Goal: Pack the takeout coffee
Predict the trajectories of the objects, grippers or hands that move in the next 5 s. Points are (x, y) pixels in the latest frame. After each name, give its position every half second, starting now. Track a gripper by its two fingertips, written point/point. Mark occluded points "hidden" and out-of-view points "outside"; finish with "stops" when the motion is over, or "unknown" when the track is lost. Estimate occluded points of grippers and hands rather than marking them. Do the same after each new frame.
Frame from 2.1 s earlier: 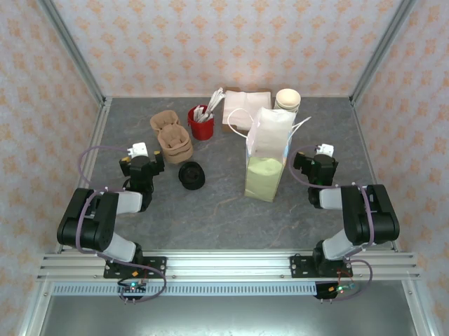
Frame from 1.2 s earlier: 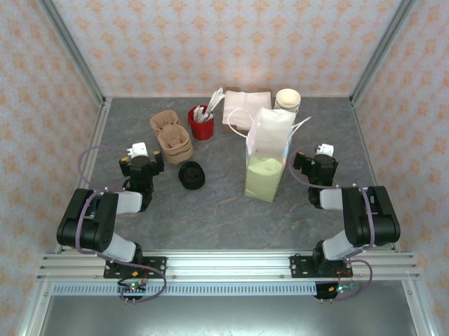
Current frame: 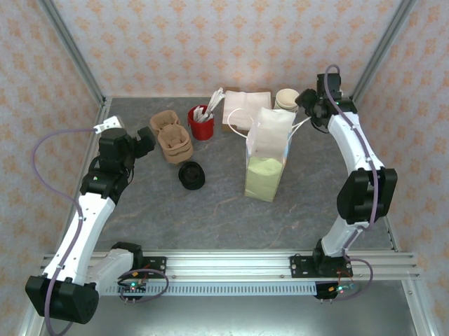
green paper cup: (287, 102) (287, 102) (285, 102) (284, 102) (287, 99) (293, 91) (316, 86) (312, 128) (300, 180) (282, 211) (246, 210)
robot's left gripper: (118, 143)/(144, 131) (124, 141)/(151, 132) (124, 141)/(151, 132) (125, 141)/(151, 132) (125, 142)/(151, 132) (123, 143)/(150, 134) (125, 142)/(151, 133) (134, 154)/(159, 145) (149, 184)/(171, 176) (153, 185)/(175, 177) (158, 186)/(178, 178)
robot's right gripper: (302, 101)/(314, 114) (293, 96)/(302, 104) (293, 101)/(299, 105) (296, 104)/(297, 105) (302, 99)/(302, 99) (307, 93)/(307, 93) (329, 88)/(329, 88) (346, 162)/(346, 162) (319, 209)/(319, 209) (299, 211)/(299, 211) (259, 210)/(259, 210)

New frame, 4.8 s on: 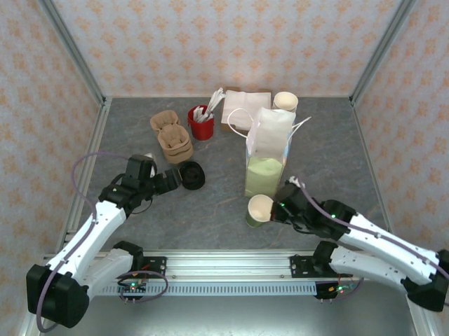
green paper cup: (259, 211) (226, 209) (214, 200) stops
robot's left gripper: (155, 185)/(176, 177) (166, 185)/(180, 179) (174, 178)/(183, 174) (179, 174)/(183, 173) (179, 175)/(183, 173) (179, 173)/(182, 172) (174, 170)/(177, 169) (171, 174)/(174, 174) (171, 175)/(174, 175) (172, 176)/(176, 175) (159, 156)/(173, 159)
robot's right gripper: (275, 208)/(275, 208) (241, 206)/(241, 206) (229, 197)/(229, 197) (229, 194)/(230, 194) (224, 191)/(231, 192) (219, 182)/(232, 184) (203, 163)/(217, 164) (193, 162)/(208, 162) (192, 168)/(202, 168) (196, 170)/(198, 170) (210, 168)/(211, 168)

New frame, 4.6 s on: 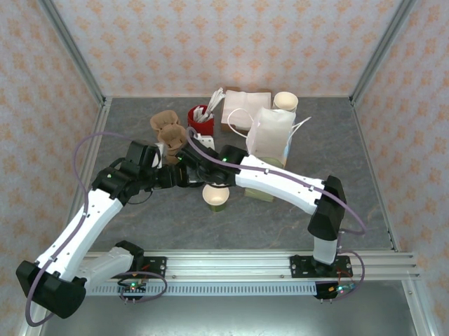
black cup lid: (189, 174) (198, 179) (207, 185) (215, 190) (217, 191) (219, 192) (217, 192) (214, 191) (212, 191) (216, 190) (217, 189)
robot's left gripper: (170, 176)/(178, 175) (158, 154)/(172, 160) (176, 171)/(184, 188) (202, 188)/(203, 206) (207, 191)/(207, 201) (210, 196)/(210, 198) (209, 184)/(209, 186) (205, 187)/(206, 188) (206, 191)/(207, 191) (209, 188)/(210, 188) (211, 189)/(212, 189)
robot's right gripper: (197, 169)/(198, 169) (213, 168)/(214, 168) (224, 180)/(225, 180) (224, 189)/(224, 189) (224, 190)/(225, 190) (224, 186)/(231, 188) (237, 171)/(249, 175) (231, 196)/(241, 198) (243, 187)/(253, 189) (267, 177)/(279, 180) (279, 170)/(291, 174)

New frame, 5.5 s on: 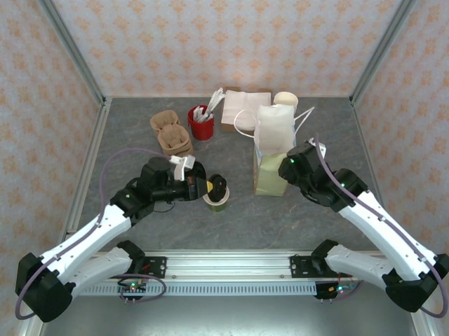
robot's left gripper: (211, 186)/(211, 186) (209, 185)/(210, 185) (206, 189)/(208, 188) (206, 190)/(209, 188) (204, 190)/(207, 188) (202, 194)/(205, 192) (202, 196)/(206, 194) (203, 197)/(207, 195) (199, 195)/(209, 192) stops
robot's right gripper: (286, 165)/(299, 170) (252, 189)/(261, 193) (230, 187)/(239, 191) (225, 183)/(235, 188) (223, 183)/(233, 188) (222, 182)/(233, 188) (222, 182)/(234, 188) (224, 183)/(236, 188) (226, 184)/(238, 189) (226, 187)/(236, 192) (225, 187)/(234, 191)

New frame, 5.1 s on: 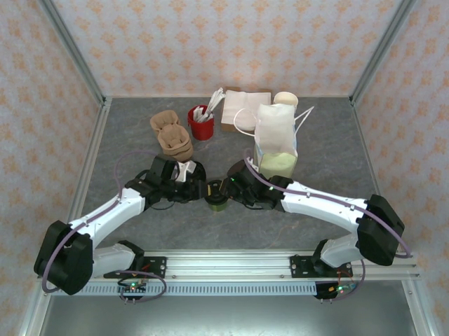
robot's left gripper: (202, 195)/(210, 193) (203, 194)/(211, 192) (203, 194)/(211, 192) (204, 194)/(211, 192) (204, 194)/(211, 192) (202, 195)/(210, 193) (202, 189)/(210, 187) (194, 178)/(204, 176) (164, 155)/(176, 150) (153, 144)/(163, 136) (155, 144)/(164, 136)
robot's right gripper: (225, 187)/(233, 191) (225, 187)/(232, 191) (225, 187)/(232, 191) (225, 187)/(232, 191) (226, 188)/(232, 191) (224, 187)/(232, 192) (223, 187)/(231, 192) (218, 187)/(226, 191) (218, 187)/(229, 192) (220, 183)/(232, 188) (223, 176)/(235, 181)

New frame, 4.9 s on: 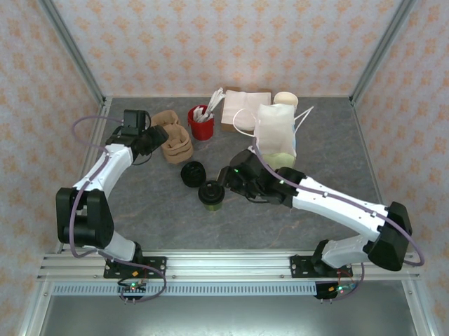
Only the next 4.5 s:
brown pulp cup carrier: (170, 131) (171, 131) (172, 129) (169, 122) (172, 106) (188, 104) (199, 114) (206, 120) (212, 122) (219, 121)
robot's left gripper: (154, 143)/(164, 136) (158, 143)/(163, 138) (162, 137)/(163, 136) (164, 127)/(165, 127) (158, 105)/(158, 105) (172, 115)/(172, 115) (179, 127)/(180, 127) (186, 132)/(186, 132) (189, 134)/(189, 134) (176, 127)/(185, 131)
robot's right gripper: (222, 177)/(234, 182) (229, 172)/(241, 177) (232, 171)/(244, 176) (240, 166)/(251, 171) (246, 152)/(256, 157) (235, 146)/(243, 146) (223, 146)/(231, 144) (220, 142)/(228, 139) (221, 142)/(224, 140) (239, 142)/(239, 142)

